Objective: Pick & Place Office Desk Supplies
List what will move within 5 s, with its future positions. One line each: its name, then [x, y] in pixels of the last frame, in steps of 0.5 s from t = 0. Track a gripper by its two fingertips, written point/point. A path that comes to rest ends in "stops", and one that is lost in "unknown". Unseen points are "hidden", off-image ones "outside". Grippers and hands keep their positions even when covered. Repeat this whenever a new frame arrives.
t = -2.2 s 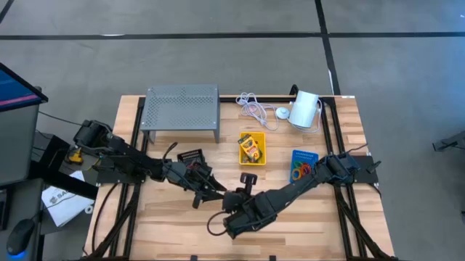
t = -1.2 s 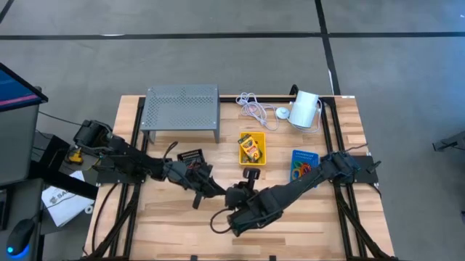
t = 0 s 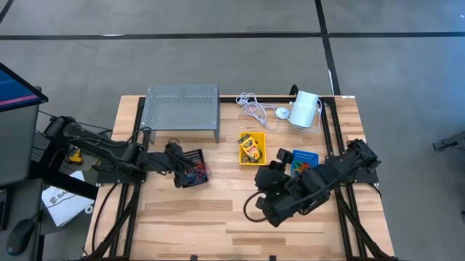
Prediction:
red rubber band: [204, 172] [197, 168] [195, 166] [195, 165] [195, 165] [195, 165] [195, 165] [195, 165] [197, 164] [198, 165] [194, 167]
robot's left gripper: [196, 164]/[196, 164] [194, 161]/[194, 161] [190, 163]/[190, 163] [188, 166]/[190, 172] [191, 189]/[192, 196] [193, 184]/[194, 190] [192, 182]/[193, 189] [192, 181]/[193, 188] [193, 179]/[194, 184] [195, 184]/[195, 184] [189, 188]/[189, 188]
robot's right gripper: [256, 173]/[260, 165] [256, 173]/[260, 166] [257, 173]/[260, 166] [256, 173]/[260, 166] [256, 173]/[260, 166] [257, 176]/[260, 169] [257, 178]/[260, 171] [258, 180]/[261, 172] [260, 185]/[262, 178] stops

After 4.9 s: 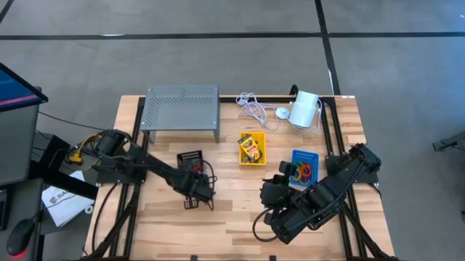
black plastic basket: [192, 168] [186, 167] [175, 150] [164, 131] [155, 110] [154, 107] [155, 107] [154, 107] stops
red rubber band: [195, 167] [189, 166] [178, 149] [166, 129] [158, 109] hidden hidden hidden hidden hidden hidden
robot's left gripper: [191, 187]/[191, 187] [187, 187]/[187, 187] [170, 172]/[170, 172] [164, 151]/[164, 151] [155, 131]/[155, 131] [151, 125]/[151, 125] [151, 126]/[151, 126] [151, 124]/[151, 126] stops
robot's right gripper: [261, 187]/[263, 180] [261, 187]/[263, 179] [260, 186]/[263, 179] [258, 180]/[261, 172] [258, 178]/[260, 171] stops

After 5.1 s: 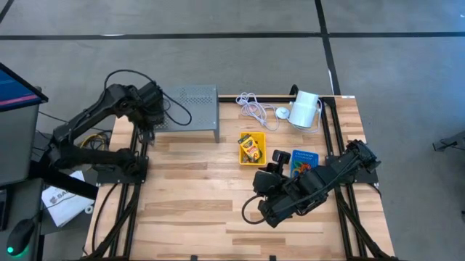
robot's left gripper: [149, 122]/[150, 129] [148, 113]/[151, 121] [157, 118]/[159, 126] [180, 137]/[180, 146] [199, 157]/[197, 166] [195, 148]/[194, 157] [189, 146]/[189, 156] [190, 143]/[191, 152] [190, 136]/[191, 145] stops
robot's right gripper: [257, 175]/[259, 168] [256, 174]/[259, 167] [256, 174]/[259, 167] [256, 175]/[259, 167] [251, 168]/[253, 160] [246, 158]/[247, 152] [256, 159]/[256, 153] [257, 160]/[257, 153] [258, 164]/[259, 157] [256, 167]/[257, 160] [254, 169]/[255, 163]

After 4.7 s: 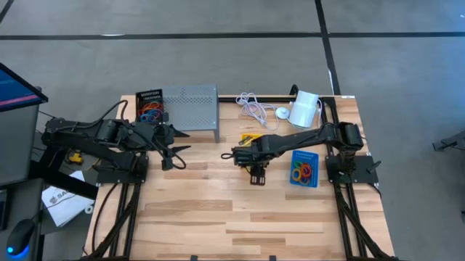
yellow plastic basket: [253, 151] [253, 151] [252, 150] [252, 152] [242, 158] [234, 162] [229, 166] [224, 170] stops
robot's left gripper: [190, 136]/[191, 145] [190, 136]/[191, 145] [191, 136]/[192, 145] [198, 147]/[198, 156] [208, 157]/[207, 165] [209, 158]/[208, 167] [208, 158]/[207, 167] [208, 158]/[207, 167] [207, 164]/[205, 172] [221, 183]/[220, 192] [229, 180]/[229, 188]
robot's right gripper: [255, 170]/[256, 163] [254, 168]/[255, 162] [254, 169]/[254, 165] [254, 169]/[254, 169] [244, 173]/[244, 173] [235, 178]/[235, 178] [229, 183]/[229, 183] [229, 188]/[229, 184] [230, 189]/[230, 182] [245, 164]/[245, 158] [267, 156]/[268, 149]

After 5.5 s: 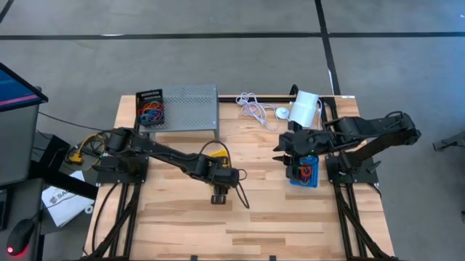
yellow plastic basket: [222, 170] [222, 170] [221, 169] [218, 169] [214, 169] [209, 169] [195, 160] [188, 132] [181, 110] [176, 104] [175, 103]
robot's left gripper: [228, 180]/[228, 188] [230, 179]/[230, 187] [230, 180]/[230, 187] [229, 181]/[229, 188] [227, 183]/[228, 184] [220, 187]/[220, 187] [203, 182]/[203, 182] [200, 155]/[200, 155] [190, 127]/[190, 127] [190, 121]/[190, 121] [188, 119]/[188, 119]
robot's right gripper: [273, 158]/[273, 151] [273, 159]/[273, 152] [274, 164]/[275, 157] [275, 166]/[275, 158] [276, 170]/[276, 162] [277, 171]/[277, 164] [275, 169]/[276, 162] stops

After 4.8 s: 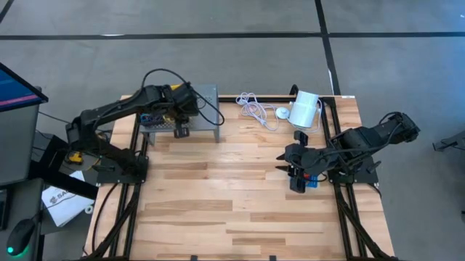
blue plastic basket: [304, 168] [304, 168] [304, 168] [304, 168] [304, 168] [304, 168] [304, 168] [304, 168] [302, 169] [296, 170] [289, 171]
robot's left gripper: [188, 119]/[188, 119] [184, 121]/[184, 121] [188, 120]/[188, 121] [185, 120]/[186, 123] [186, 113]/[188, 120] [222, 128]/[222, 137] [240, 147]/[239, 155] [243, 145]/[242, 154] [242, 145]/[242, 154] [242, 145]/[242, 154] [239, 139]/[238, 147]
robot's right gripper: [276, 167]/[277, 160] [276, 168]/[277, 160] [276, 168]/[277, 161] [276, 168]/[277, 161] [276, 168]/[277, 160] [292, 167]/[294, 161] [301, 183]/[303, 177] [301, 186]/[304, 181] [300, 187]/[302, 181] [300, 187]/[301, 184] [290, 190]/[290, 190]

